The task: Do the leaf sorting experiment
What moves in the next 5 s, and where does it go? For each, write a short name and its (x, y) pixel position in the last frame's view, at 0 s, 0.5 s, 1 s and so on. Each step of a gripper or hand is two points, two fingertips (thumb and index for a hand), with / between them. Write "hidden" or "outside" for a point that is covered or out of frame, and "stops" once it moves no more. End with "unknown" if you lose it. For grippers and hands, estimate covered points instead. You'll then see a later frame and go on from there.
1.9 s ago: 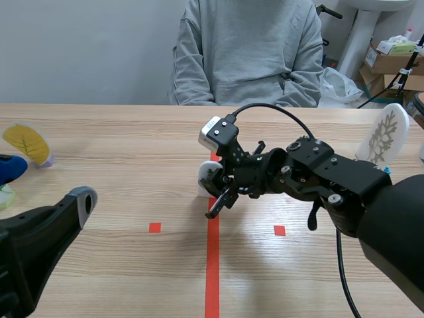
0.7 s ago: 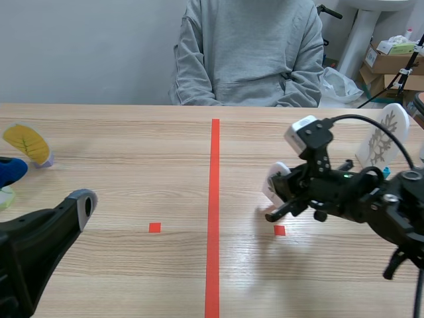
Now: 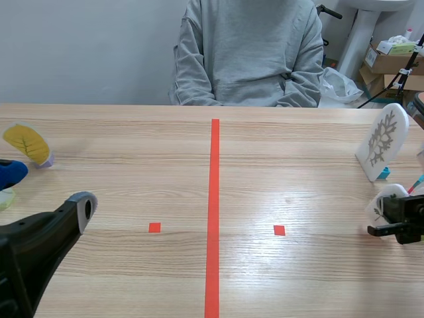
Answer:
small white card with dark leaf sprig: (387, 208) (404, 231) (422, 235) (422, 240) stops
white ivy leaf card with blue brick: hidden hidden hidden hidden hidden hidden (209, 93) (211, 139) (213, 185) stops
hand on the left: outside outside outside outside outside outside (201, 89)/(207, 93) (202, 126)/(194, 138) (203, 164)/(181, 183) outside outside
robot's left gripper: (24, 173)/(84, 196) (24, 172)/(84, 195) (24, 170)/(84, 193) (24, 169)/(85, 193) (25, 170)/(85, 194) (26, 174)/(85, 198) (26, 163)/(86, 187) (26, 166)/(86, 193) (27, 174)/(87, 201) stops
robot's right gripper: (388, 198)/(391, 198) (409, 220)/(413, 220) outside (416, 216)/outside (409, 236)/outside (394, 245)/outside (322, 214)/(372, 179) (293, 199)/(345, 159) stops

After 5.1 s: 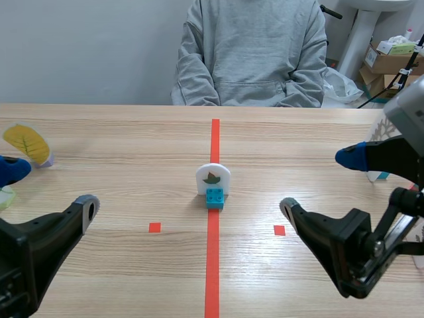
white ivy leaf card with blue brick: (213, 185) (213, 185) (213, 185) (213, 185) (213, 185) (213, 185) (213, 185) (214, 184) (214, 181) (215, 179) (155, 185)
robot's left gripper: (27, 171)/(87, 198) (27, 171)/(87, 198) (27, 171)/(87, 198) (32, 174)/(89, 204) (104, 197)/(138, 225) (170, 168)/(198, 192) (199, 171)/(229, 192) (204, 173)/(225, 187) (216, 174)/(221, 177) (219, 175)/(219, 175) (159, 171)/(160, 172)
robot's right gripper: (292, 196)/(344, 156) (292, 196)/(344, 156) (292, 196)/(344, 156) (295, 202)/(347, 162) (351, 210)/(406, 174) (376, 235)/outside (375, 232)/outside stops

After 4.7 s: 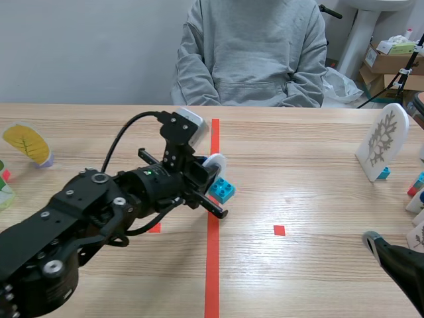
white ivy leaf card with blue brick: (215, 178) (115, 190) (15, 201) (7, 205) stops
green fern leaf cutout on brick base: hidden hidden hidden hidden hidden (227, 58) (219, 140) (216, 161) stops
hand on the left: outside outside outside outside outside (223, 50)/(227, 58) (223, 154)/(214, 162) (263, 141)/(258, 150) (314, 93)/(318, 102) (325, 103)/(328, 110) (341, 102)/(344, 109)
robot's left gripper: (214, 167)/(214, 167) (107, 182)/(107, 182) (4, 191)/(5, 191) outside outside/(6, 207) outside/(12, 228) (11, 184)/(53, 213) (11, 188)/(52, 217) stops
robot's right gripper: (375, 230)/outside (375, 230)/outside (375, 229)/outside (375, 229)/outside (375, 229)/outside (374, 222)/outside (372, 220)/outside (372, 220)/outside (371, 217)/outside (371, 217)/outside (373, 223)/outside

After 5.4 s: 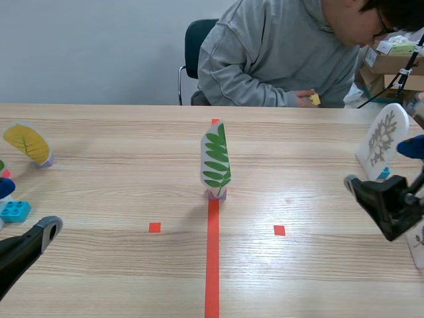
green fern leaf cutout on brick base: (216, 162) (216, 162) (216, 162) (216, 162) (226, 162) (271, 163) (317, 164) (358, 169) (391, 179) (408, 186) (404, 186)
hand on the left: (314, 93)/(317, 104) (282, 101)/(284, 107) outside outside outside outside outside outside outside outside outside
robot's right gripper: (353, 174)/(404, 146) (264, 183)/(293, 154) (195, 176)/(222, 147) (203, 175)/(216, 161) (211, 167)/(211, 167) (216, 163)/(216, 163) (270, 152)/(271, 152) (368, 170)/(368, 170) (404, 186)/(405, 185) (400, 186)/(413, 184) (380, 190)/outside

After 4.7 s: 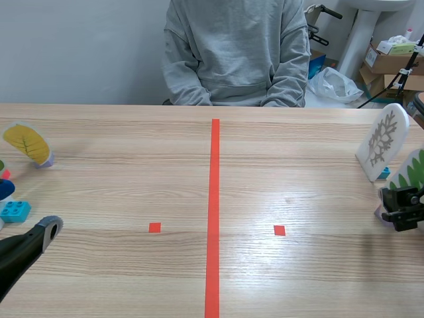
white maple leaf card with green brick: hidden hidden hidden (231, 124) (216, 178) stops
hand on the right: outside outside outside (240, 117)/(234, 127) (227, 141)/(221, 155) (228, 79)/(223, 89) outside outside outside outside outside
robot's left gripper: (10, 191)/(52, 218) (10, 191)/(52, 218) (10, 192)/(52, 219) (10, 194)/(51, 221) (14, 183)/(54, 210) (14, 183)/(54, 210) (14, 183)/(54, 211) (14, 184)/(54, 211) (14, 188)/(54, 215) (62, 196)/(91, 224) (149, 170)/(170, 192)
robot's right gripper: (390, 188)/(423, 183) (378, 193)/outside (421, 236)/outside (420, 224)/outside (343, 236)/(389, 185) stops

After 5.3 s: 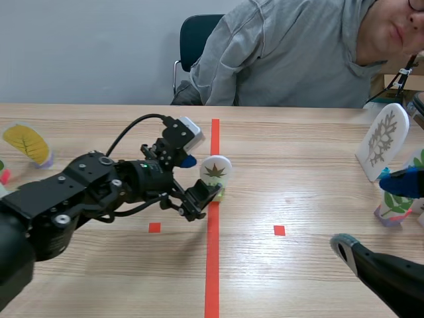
white maple leaf card with green brick: (215, 177) (216, 178) (219, 181) (209, 181) (199, 182) (122, 199) (41, 200) (12, 213) (1, 220) stops
white card with round brown leaf: hidden hidden hidden hidden hidden hidden hidden (216, 107) (210, 143) (212, 179) (213, 182)
hand on the left: outside outside outside outside outside outside outside (210, 101)/(215, 112) (202, 134)/(211, 154) (190, 141)/(200, 157) (161, 72)/(166, 79)
robot's left gripper: (195, 164)/(216, 185) (212, 161)/(235, 181) (218, 166)/(226, 173) (222, 169)/(223, 169) (201, 164)/(202, 165) (114, 187)/(115, 187) (32, 192)/(33, 192) outside outside outside outside/(15, 226)
robot's right gripper: (343, 232)/(389, 182) (343, 222)/(389, 173) (343, 222)/(389, 173) (343, 222)/(389, 173) (343, 222)/(389, 173) (343, 222)/(389, 173) (343, 223)/(389, 174) stops

